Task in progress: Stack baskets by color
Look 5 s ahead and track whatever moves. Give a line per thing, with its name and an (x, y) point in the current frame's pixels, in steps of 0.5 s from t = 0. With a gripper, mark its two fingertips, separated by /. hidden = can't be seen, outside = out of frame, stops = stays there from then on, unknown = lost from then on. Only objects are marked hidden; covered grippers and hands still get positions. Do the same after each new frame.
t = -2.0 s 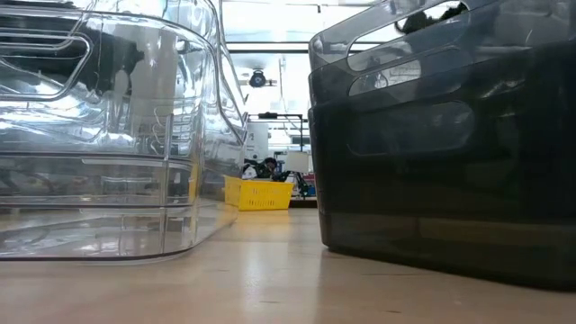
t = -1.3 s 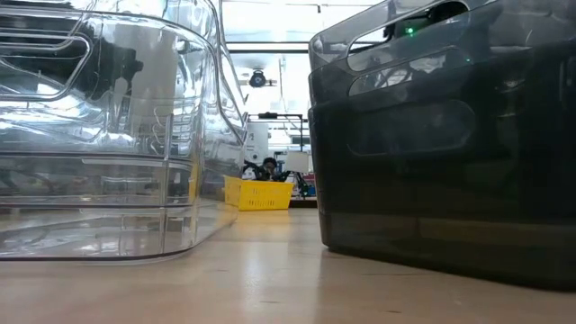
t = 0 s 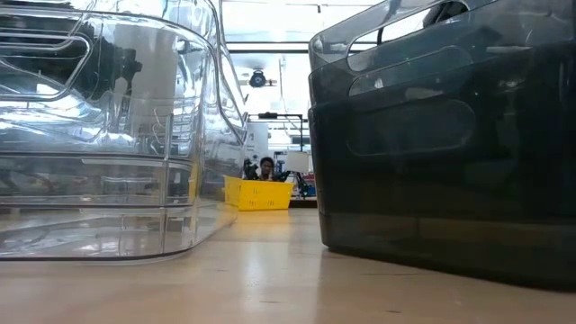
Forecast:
robot's left gripper: (136, 64)/(126, 54) (136, 64)/(126, 54) (136, 65)/(126, 53) (139, 65)/(130, 54) (140, 59)/(131, 48) stops
robot's right gripper: (478, 192)/(473, 191) (443, 122)/(443, 122) (347, 99)/(348, 99) (363, 133)/(363, 133) (358, 132)/(359, 132) (362, 143)/(368, 144) (349, 120)/(357, 123) (359, 135)/(369, 138) (362, 155)/(369, 156) (362, 149)/(363, 149) (363, 150)/(368, 151)

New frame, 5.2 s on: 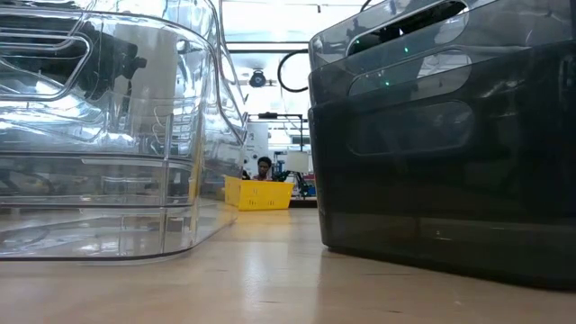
yellow plastic basket: (257, 193) (257, 193) (257, 193) (257, 193) (257, 193) (257, 193) (257, 193) (257, 193) (257, 193) (259, 193) (274, 191)
robot's left gripper: (139, 57)/(131, 45) (139, 57)/(131, 45) (139, 57)/(131, 45) (139, 57)/(131, 45) (139, 57)/(131, 45) (140, 57)/(132, 46) (145, 57)/(140, 47) (132, 66)/(126, 57) (132, 74)/(121, 63) stops
robot's right gripper: (363, 150)/(369, 151) (370, 154)/(371, 154) (373, 148)/(373, 148) (379, 155)/(379, 155) (381, 168)/(383, 167) (343, 128)/(349, 130) (285, 140)/(291, 142) (259, 157)/(262, 158) (255, 165)/(254, 160) (261, 193)/(259, 186) (264, 189)/(264, 188)

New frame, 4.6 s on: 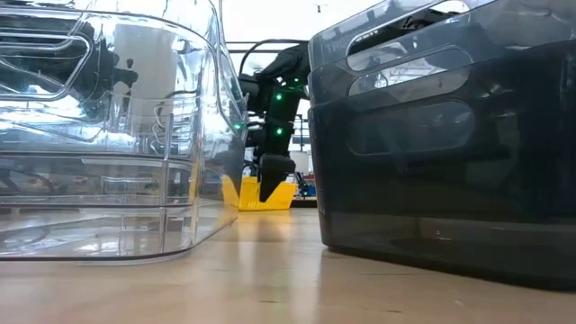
yellow plastic basket: (259, 193) (277, 191) hidden hidden hidden hidden hidden hidden hidden hidden hidden
robot's right gripper: (261, 192)/(258, 187) (265, 189)/(264, 189) (272, 155)/(272, 155) (311, 123)/(311, 123) (342, 143)/(342, 143) (365, 167)/(365, 167) (366, 170)/(370, 169) (364, 139)/(368, 138) (381, 134)/(385, 135) (407, 127)/(411, 130) (419, 117)/(422, 121)

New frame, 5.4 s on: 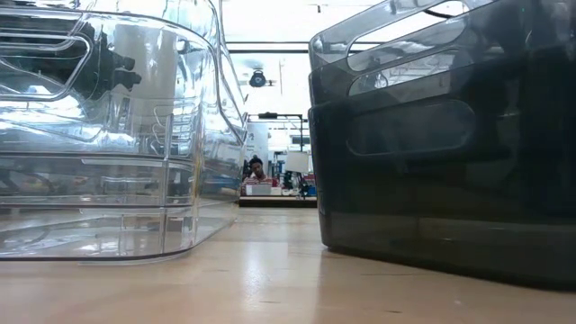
robot's right gripper: (416, 119)/(418, 124) (419, 123)/(420, 129) (422, 120)/(422, 126) (425, 120)/(424, 127) (425, 121)/(425, 128) (426, 131)/(426, 137) stops

